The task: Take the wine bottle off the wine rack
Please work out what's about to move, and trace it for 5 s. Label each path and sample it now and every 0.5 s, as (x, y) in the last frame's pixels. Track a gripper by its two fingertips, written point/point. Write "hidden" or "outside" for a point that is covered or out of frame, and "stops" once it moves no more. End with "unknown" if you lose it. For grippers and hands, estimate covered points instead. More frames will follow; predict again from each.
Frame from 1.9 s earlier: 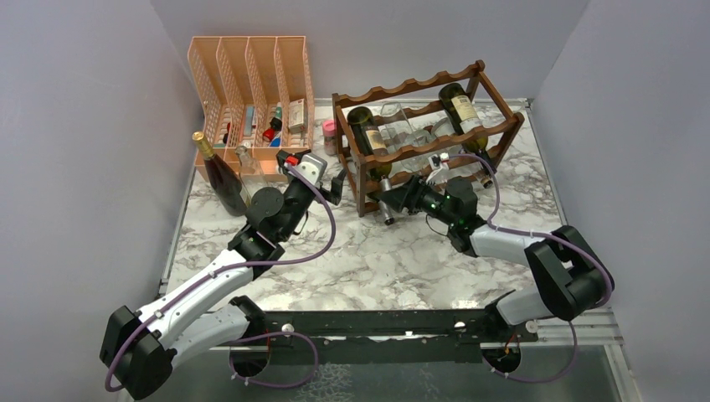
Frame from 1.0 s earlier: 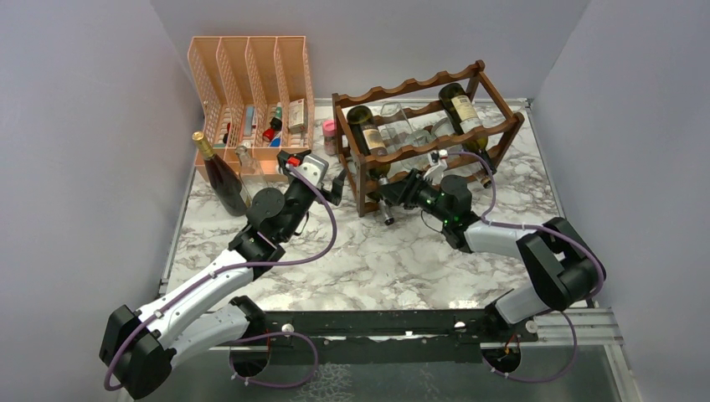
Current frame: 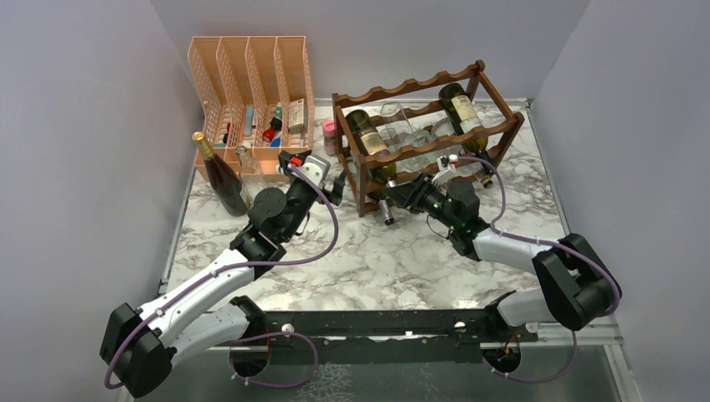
green wine bottle with brown label: (374, 149) (383, 167) (397, 191) (407, 202) (411, 227) (411, 241) (407, 242) (406, 244) (368, 229) (314, 202) (295, 190)
robot's left gripper: (313, 150)/(346, 168) (315, 152)/(348, 170) (317, 153)/(350, 172) (318, 154)/(350, 172) (351, 163)/(375, 192) (403, 232)/(407, 271) (424, 237)/(425, 274) (428, 236)/(429, 267) (387, 228)/(398, 257) (313, 182)/(340, 197) (283, 167)/(311, 170)
robot's right gripper: (384, 190)/(389, 191) (398, 206)/(403, 207) (414, 228)/(419, 229) (432, 238)/(438, 239) (444, 257)/(452, 258) (440, 265)/(448, 264) (440, 267)/(447, 265) (440, 265)/(449, 262) (443, 207)/(471, 199) (443, 208)/(473, 201) (448, 208)/(478, 202)

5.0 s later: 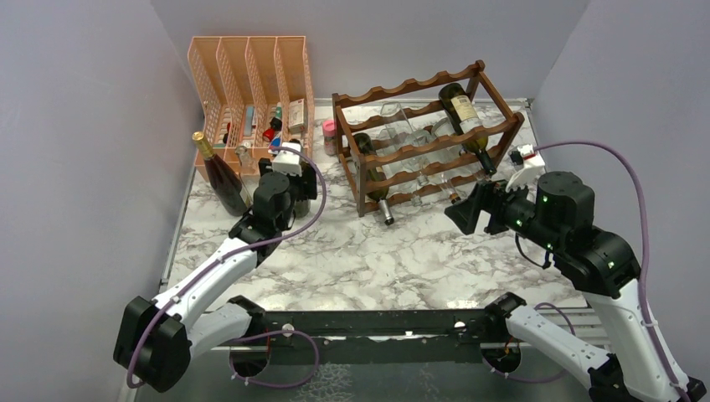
green wine bottle with brown label: (295, 190) (291, 183) (290, 181) (289, 180) stops
robot's left gripper: (283, 167)/(311, 170) (277, 162)/(305, 162) (273, 160)/(301, 158) (271, 162)/(302, 161) (270, 151)/(305, 152) (288, 130)/(323, 145) (327, 126)/(353, 146) (359, 146)/(385, 175) (359, 162)/(388, 190) (378, 179)/(400, 208) (376, 180)/(394, 202)
robot's right gripper: (448, 208)/(478, 202) (453, 209)/(484, 204) (452, 208)/(483, 205) (450, 210)/(481, 208) (447, 210)/(479, 207) (431, 216)/(462, 212) (439, 195)/(469, 201) (470, 190)/(498, 205) (488, 177)/(509, 195) (484, 167)/(496, 179) (482, 167)/(491, 176)

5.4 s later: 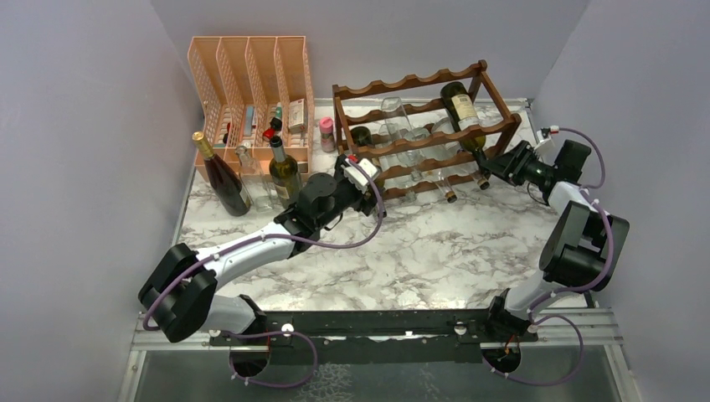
green wine bottle with cream label: (465, 120) (464, 119) (464, 119) (464, 119) (464, 119) (471, 138) (478, 158) (478, 179) (456, 204) (434, 229) (424, 233)
robot's left gripper: (362, 166)/(383, 186) (357, 162)/(382, 185) (361, 162)/(386, 187) (361, 161)/(386, 187) (360, 161)/(385, 186) (360, 160)/(386, 186) (361, 160)/(387, 186) (364, 160)/(390, 188) (369, 166)/(394, 195) (374, 177)/(397, 207) (405, 222)/(418, 257)
robot's right gripper: (482, 163)/(488, 169) (475, 160)/(479, 165) (473, 162)/(477, 167) (470, 158)/(473, 163) (470, 160)/(472, 163) (475, 171)/(478, 174) (479, 191)/(484, 195) (485, 213)/(491, 218) (479, 236)/(486, 241) (460, 252)/(466, 256) (443, 252)/(449, 254)

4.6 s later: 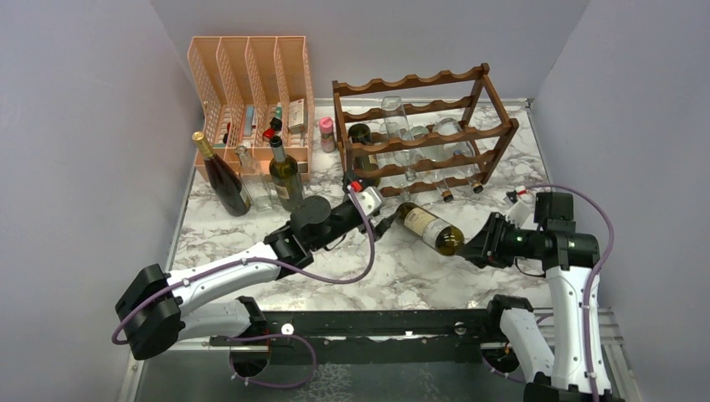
green wine bottle with cream label: (433, 230) (423, 234) (417, 234) (414, 234) (406, 237) (373, 234) (319, 222) (279, 213) (244, 207) stops
robot's left gripper: (378, 180)/(400, 212) (410, 227)/(421, 263) (422, 237)/(428, 273) (418, 238)/(421, 274) (418, 232)/(422, 263) (383, 226)/(394, 255) (313, 190)/(340, 204) (261, 189)/(292, 191) (222, 196)/(251, 188) (219, 195)/(247, 185) (216, 195)/(247, 182)
robot's right gripper: (459, 252)/(465, 256) (440, 252)/(447, 254) (433, 258)/(439, 259) (432, 259)/(439, 259) (430, 250)/(446, 249) (446, 197)/(475, 195) (443, 198)/(473, 198) (441, 197)/(470, 198) (441, 198)/(470, 198) (439, 201)/(468, 200) (437, 205)/(465, 204)

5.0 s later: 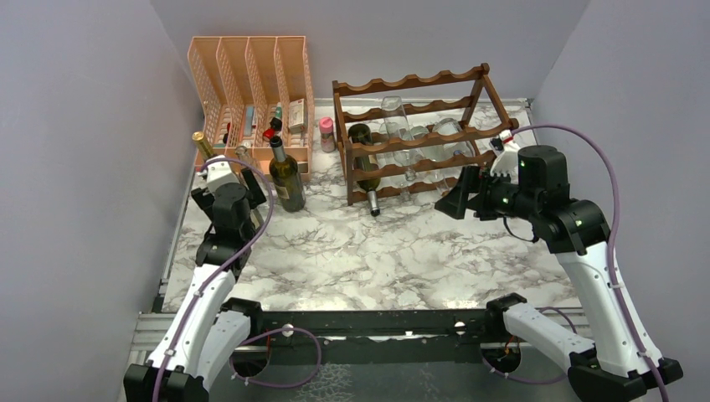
clear glass wine bottle: (399, 132) (399, 132) (399, 132) (399, 132) (399, 132) (399, 132) (399, 132) (400, 132) (401, 135) (405, 153) (412, 168)
robot's left gripper: (215, 194)/(247, 181) (213, 174)/(249, 158) (250, 151)/(288, 151) (314, 175)/(340, 199) (309, 189)/(337, 214) stops
robot's right gripper: (437, 205)/(465, 204) (426, 219)/(451, 220) (418, 222)/(442, 227) (417, 209)/(435, 216) (411, 185)/(428, 190) (407, 172)/(419, 176) (405, 168)/(414, 173) (402, 168)/(409, 172) (408, 172)/(413, 174) (420, 190)/(424, 192) (426, 202)/(430, 206)

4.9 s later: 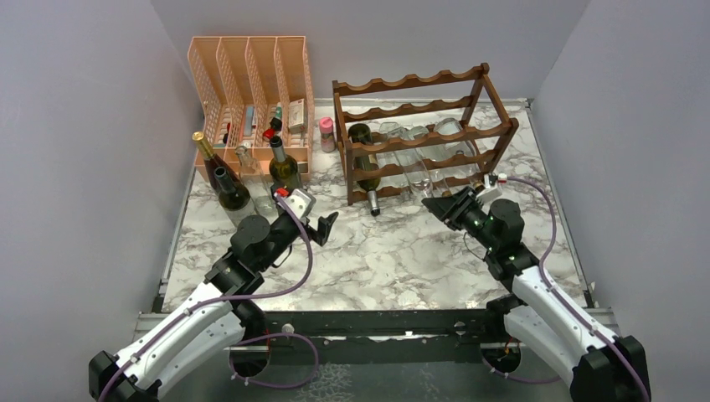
clear glass wine bottle: (412, 167) (416, 175) (421, 192) (412, 239) (407, 250) (410, 237) (410, 235) (406, 238) (363, 237) (305, 225) (273, 219)
robot's left gripper: (308, 190)/(337, 212) (309, 190)/(338, 212) (311, 191)/(340, 213) (342, 201)/(363, 228) (400, 222)/(411, 257) (431, 230)/(439, 265) (436, 239)/(440, 263) (433, 237)/(438, 258) (389, 219)/(401, 239) (313, 190)/(334, 198) (267, 192)/(289, 191)
robot's right gripper: (424, 200)/(428, 203) (431, 205)/(434, 210) (440, 218)/(443, 224) (446, 241)/(451, 246) (446, 245)/(453, 248) (448, 242)/(455, 243) (450, 242)/(458, 241) (445, 240)/(460, 238) (452, 195)/(479, 192) (446, 197)/(472, 197) (446, 198)/(471, 199)

